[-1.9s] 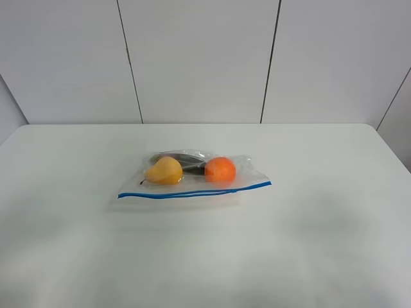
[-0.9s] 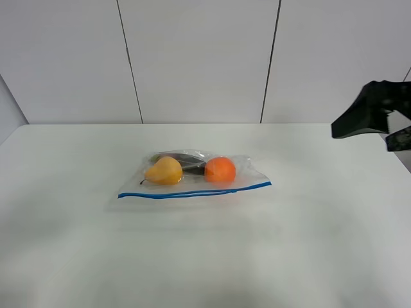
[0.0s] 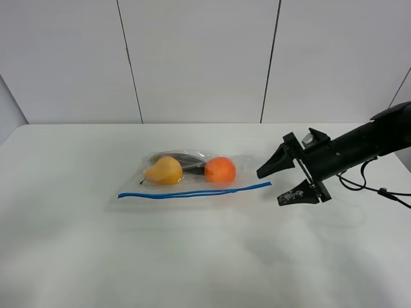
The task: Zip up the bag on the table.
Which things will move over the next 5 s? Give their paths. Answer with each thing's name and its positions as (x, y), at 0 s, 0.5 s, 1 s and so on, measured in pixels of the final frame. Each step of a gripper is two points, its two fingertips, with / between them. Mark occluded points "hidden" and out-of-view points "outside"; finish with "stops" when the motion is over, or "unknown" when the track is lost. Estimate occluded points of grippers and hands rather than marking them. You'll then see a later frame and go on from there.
clear zip bag with blue seal, containing fruit: (193, 175) (193, 175) (193, 175) (193, 175) (193, 175) (193, 175) (191, 175) (184, 172) (181, 171) stops
right gripper: (258, 175)/(279, 202) (258, 175)/(271, 193) (254, 176)/(265, 191) (253, 180)/(260, 191) (254, 181)/(258, 188) (254, 180)/(258, 187) (253, 178)/(256, 184) (242, 170)/(245, 176) (236, 165)/(239, 171) (232, 162)/(234, 168) (232, 162)/(234, 168)

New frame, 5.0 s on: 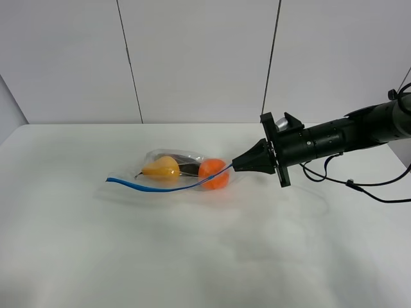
clear zip bag with blue seal, containing fruit: (179, 171) (179, 171) (179, 169) (179, 169) (179, 169) (179, 169) (179, 169) (179, 169) (181, 167) (183, 162) (184, 159)
left gripper: outside (43, 123)/(3, 82) (129, 150)/(106, 109) (197, 178)/(179, 143) (228, 186)/(213, 162) (222, 176)/(214, 166) (219, 173)/(214, 166) (217, 170)/(214, 167) (194, 163)/(192, 160) (164, 153)/(163, 151) (130, 145)/(129, 143)
right gripper: (232, 162)/(234, 168) (232, 160)/(234, 167) (231, 157)/(233, 163) (231, 157)/(233, 163) (231, 157)/(233, 163) (231, 157)/(233, 163) (231, 157)/(233, 163) (231, 157)/(233, 163) (230, 156)/(231, 163) stops

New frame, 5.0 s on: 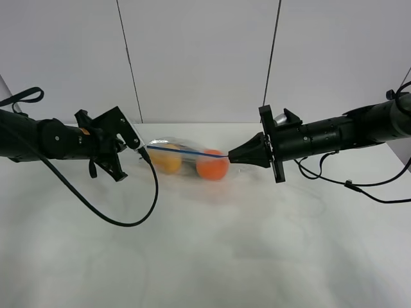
left gripper: (132, 145)/(130, 143) (115, 147)/(113, 144) (99, 151)/(97, 145) (82, 147)/(70, 145) (78, 159)/(38, 167) (70, 183)/(25, 188) (48, 186)/(7, 191) outside outside outside outside
right gripper: (228, 153)/(230, 160) (229, 154)/(230, 161) (229, 155)/(231, 162) (229, 155)/(231, 162) (229, 156)/(231, 162) (229, 157)/(231, 164) (230, 159)/(232, 166) (231, 160)/(232, 167) (231, 160)/(232, 167) (243, 160)/(252, 165) (264, 159)/(286, 162)

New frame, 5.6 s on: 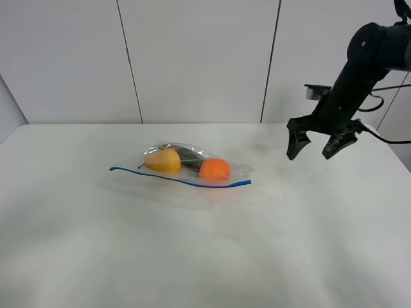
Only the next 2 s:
right gripper: (290, 159)/(326, 158) (322, 178)/(361, 173) (362, 242)/(401, 245) (403, 259)/(410, 263) outside

